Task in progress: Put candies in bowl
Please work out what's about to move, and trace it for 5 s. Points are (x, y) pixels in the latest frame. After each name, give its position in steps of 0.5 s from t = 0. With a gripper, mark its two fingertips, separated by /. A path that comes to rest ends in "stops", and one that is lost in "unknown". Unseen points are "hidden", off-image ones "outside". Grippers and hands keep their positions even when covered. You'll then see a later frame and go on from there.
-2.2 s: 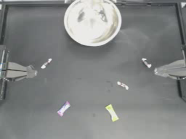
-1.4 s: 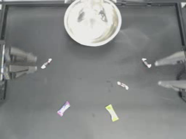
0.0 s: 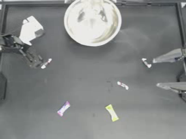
white and red twist-wrapped candy: (46, 63) (46, 63) (46, 63) (46, 63) hidden hidden (64, 41) hidden (83, 33) stops
left gripper: (42, 55)/(46, 62) (43, 56)/(48, 64) (45, 58)/(50, 65) (46, 59)/(51, 66) (47, 60)/(51, 66) (50, 61)/(52, 64) (64, 40)/(66, 42) (76, 22)/(78, 24) (82, 15)/(87, 22) (81, 12)/(87, 21) (76, 17)/(82, 31)
right gripper: (153, 61)/(157, 85) (153, 61)/(157, 84) (153, 61)/(157, 84) (153, 61)/(157, 84) (153, 61)/(156, 84) (152, 61)/(156, 84) (152, 61)/(156, 84) (152, 61)/(155, 84) (150, 61)/(153, 82) (152, 50)/(152, 68) (159, 43)/(154, 56)

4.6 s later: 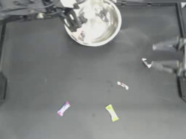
left gripper: (81, 12)/(87, 21) (74, 19)/(81, 34) (68, 33)/(74, 48) (63, 41)/(69, 56) (62, 45)/(67, 59) (60, 47)/(64, 61) (58, 48)/(62, 61) (58, 48)/(62, 62) stops
right gripper: (153, 48)/(151, 64) (160, 42)/(155, 54) (162, 41)/(154, 51) (158, 47)/(150, 55) (153, 54)/(146, 62) (150, 56)/(144, 63) (149, 57)/(142, 64) (149, 58)/(142, 65) (149, 59)/(142, 66) (148, 61)/(144, 65) (146, 62)/(144, 64)

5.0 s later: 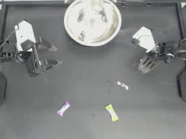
white and red twist-wrapped candy: (145, 64) (137, 47) (115, 29) hidden hidden (93, 20) stops
left gripper: (57, 50)/(62, 62) (57, 50)/(62, 62) (57, 50)/(61, 62) (56, 50)/(61, 63) (56, 50)/(60, 63) (56, 50)/(60, 63) (56, 53)/(60, 66) (56, 57)/(60, 70) stops
right gripper: (146, 62)/(144, 64) (138, 46)/(137, 48) (116, 28)/(115, 30) (104, 18)/(101, 21) (99, 14)/(94, 19) (105, 22)/(99, 31) (117, 46)/(111, 58) (126, 63)/(121, 75) (125, 74)/(122, 85) (124, 79)/(120, 88) (123, 81)/(120, 89)

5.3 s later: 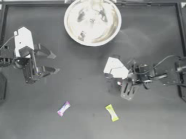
white and red twist-wrapped candy: (123, 86) (123, 86) (123, 86) (117, 63) (109, 29) (96, 17) (96, 24) stops
left gripper: (56, 57)/(60, 70) (56, 57)/(59, 70) (55, 58)/(58, 71) (54, 58)/(57, 71) (54, 58)/(57, 70) (54, 58)/(57, 70) (52, 60)/(56, 73) (50, 65)/(55, 76) (52, 72)/(58, 84) (55, 84)/(61, 96) (60, 95)/(66, 106)
right gripper: (124, 82)/(120, 90) (123, 84)/(121, 88) (123, 85)/(122, 87) (117, 62)/(116, 64) (109, 27)/(108, 30) (96, 15)/(94, 18) (97, 12)/(91, 20) (102, 19)/(96, 36) (116, 48)/(111, 64) (125, 62)/(121, 79) (126, 68)/(123, 85)

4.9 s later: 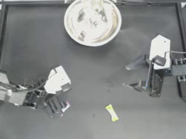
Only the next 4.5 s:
purple and white wrapped candy: (64, 109) (64, 109) (64, 109) hidden hidden hidden hidden hidden (75, 58) (78, 40)
left gripper: (59, 95)/(65, 105) (61, 100)/(68, 110) (62, 104)/(69, 113) (62, 104)/(68, 113) (62, 105)/(68, 112) (62, 105)/(68, 111) (63, 106)/(67, 110) (67, 90)/(69, 94) (73, 56)/(75, 60) (76, 39)/(78, 42)
right gripper: (126, 68)/(123, 84) (126, 70)/(124, 87) (125, 73)/(123, 90) (125, 73)/(123, 90) (125, 74)/(123, 91) (124, 74)/(123, 92) (124, 75)/(123, 92) (124, 75)/(123, 93) (124, 76)/(122, 93) (122, 76)/(121, 93)

